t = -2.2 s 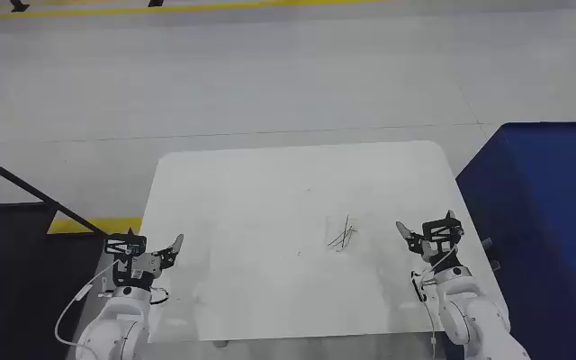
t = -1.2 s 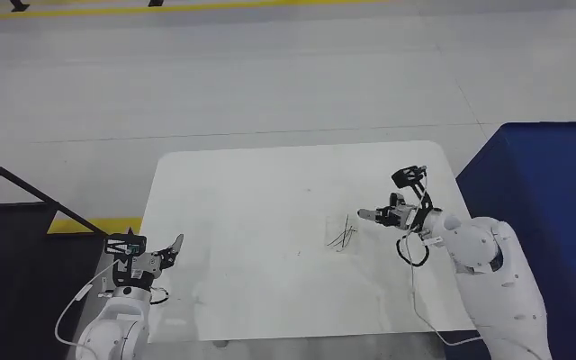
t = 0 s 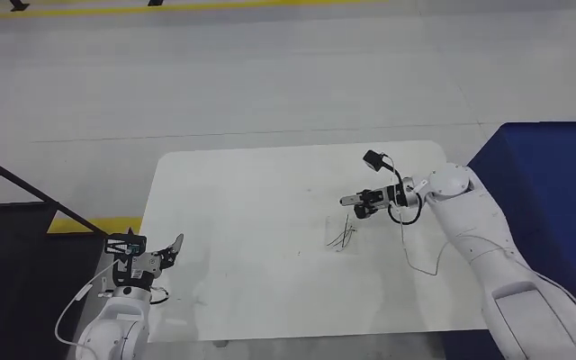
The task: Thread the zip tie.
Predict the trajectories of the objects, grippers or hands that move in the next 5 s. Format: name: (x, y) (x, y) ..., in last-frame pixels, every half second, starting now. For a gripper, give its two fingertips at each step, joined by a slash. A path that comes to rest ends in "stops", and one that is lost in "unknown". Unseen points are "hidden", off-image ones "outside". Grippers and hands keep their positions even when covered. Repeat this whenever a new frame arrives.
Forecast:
black zip tie: (345, 231) (343, 231) (343, 231) (343, 231) (342, 233) (341, 236) (340, 238) (338, 241) (336, 244) stops
clear plastic bag with zip ties: (341, 235) (341, 235) (341, 235) (341, 235) (341, 237) (340, 239) (339, 241) (338, 243) (336, 246) stops
robot's right gripper: (341, 201)/(355, 210) (336, 206)/(344, 209) (336, 208)/(343, 208) (336, 210)/(342, 209) (336, 214)/(340, 213) (339, 218)/(343, 217) (339, 221)/(341, 219) (340, 224)/(342, 223) (336, 226)/(339, 225) stops

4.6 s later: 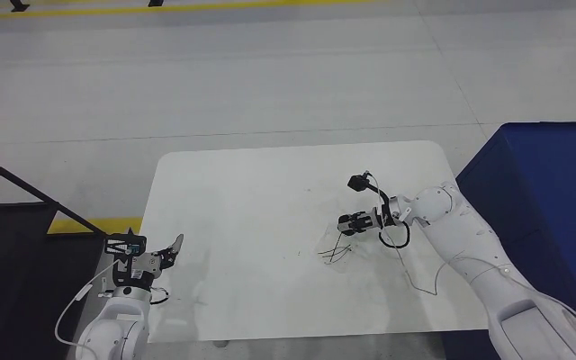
robot's right gripper: (336, 229)/(338, 228) (337, 229)/(338, 228) (337, 230)/(339, 229) (338, 231)/(339, 230) (338, 225)/(341, 224) (371, 201)/(372, 202) (393, 205)/(392, 208) (360, 212)/(373, 234) (334, 214)/(366, 241) (321, 230)/(336, 241) (323, 247)/(336, 253)

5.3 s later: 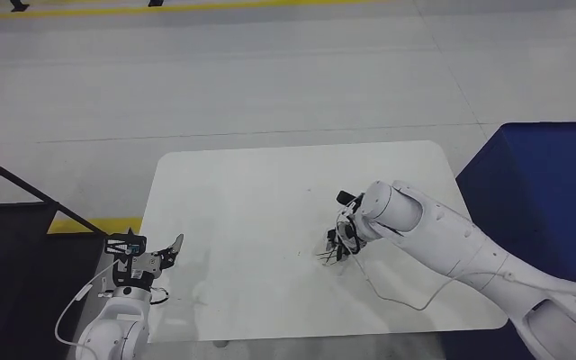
black zip tie: (335, 249) (333, 248) (338, 240) (340, 225) (340, 220) (340, 221) (340, 223) (335, 234) (332, 242) (326, 246) (320, 244)
robot's left gripper: (129, 229)/(186, 235) (129, 229)/(186, 235) (129, 229)/(186, 235) (129, 229)/(187, 235) (192, 235)/(245, 261) (192, 235)/(245, 261) (268, 242)/(296, 276) (289, 247)/(312, 289) (308, 250)/(333, 299) (314, 247)/(330, 274) (321, 258)/(323, 261)
robot's right gripper: (324, 247)/(336, 252) (325, 247)/(331, 249) (327, 241)/(328, 242) (337, 230)/(338, 230) (336, 217)/(336, 217) (336, 217)/(336, 217) (333, 225)/(334, 225) (329, 236)/(329, 236) (324, 243)/(325, 243) (322, 246)/(322, 247) (320, 247)/(320, 247)

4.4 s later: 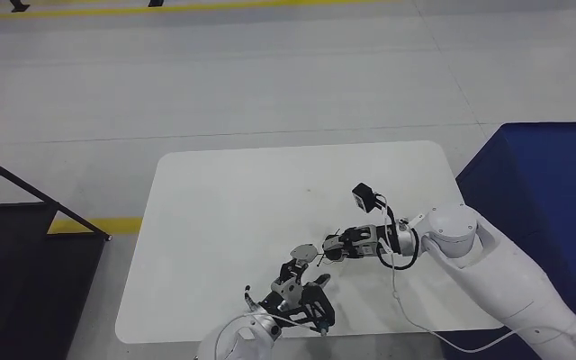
black zip tie: (328, 247) (321, 244) (314, 242) (308, 239) (340, 268) (345, 269) (346, 271) (350, 274) (361, 263) (374, 249) (386, 234)
robot's left gripper: (310, 242)/(330, 277) (318, 253)/(326, 266) (321, 258)/(321, 258) (305, 243)/(306, 244) (326, 279)/(327, 279) (327, 277)/(327, 277) (337, 275)/(337, 275) (343, 277)/(343, 278) (344, 282)/(344, 282) (332, 274)/(333, 281) (317, 266)/(326, 286)
robot's right gripper: (321, 247)/(322, 247) (320, 247)/(320, 247) (319, 242)/(324, 248) (347, 213)/(351, 235) (381, 233)/(364, 247) (385, 249)/(368, 256) (357, 263)/(352, 266) (347, 273)/(345, 274) (345, 279)/(345, 279) (351, 263)/(350, 263) (369, 234)/(369, 235)

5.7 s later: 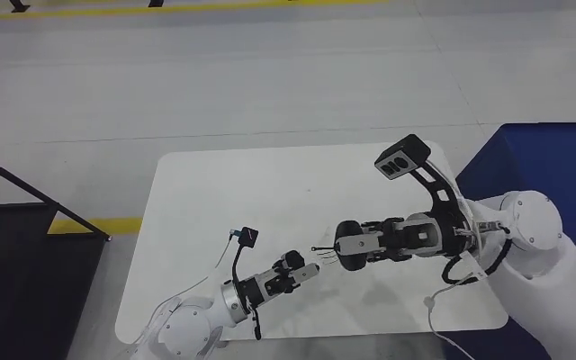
black zip tie: (346, 248) (360, 240) (375, 231) (367, 276) (352, 333) hidden (396, 327) hidden hidden (388, 179) (434, 172)
robot's left gripper: (302, 258)/(319, 268) (302, 258)/(319, 268) (302, 258)/(319, 268) (302, 258)/(319, 268) (302, 258)/(319, 268) (302, 258)/(319, 268) (302, 258)/(319, 268) (302, 258)/(319, 268) (302, 258)/(319, 268) (302, 258)/(319, 268) (311, 251)/(335, 270)
robot's right gripper: (336, 248)/(335, 248) (283, 289)/(283, 289) (363, 238)/(362, 236) (311, 297)/(311, 296) outside outside (379, 350)/(377, 349) (309, 255)/(309, 253) (289, 321)/(288, 320) (403, 170)/(403, 170) (411, 174)/(410, 174)

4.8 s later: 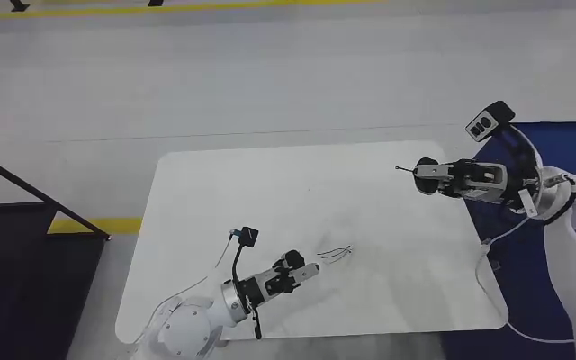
black zip tie: (419, 173) (455, 171) stops
robot's left gripper: (302, 258)/(319, 268) (330, 229)/(375, 274) (335, 220)/(381, 265) (354, 223)/(372, 258) (359, 248)/(359, 249) (347, 248)/(348, 249) (338, 242)/(343, 252) (339, 242)/(343, 249) (343, 245)/(344, 246) (353, 247)/(353, 247) (348, 242)/(354, 252)
robot's right gripper: (412, 171)/(412, 172) (448, 171)/(448, 171) stops

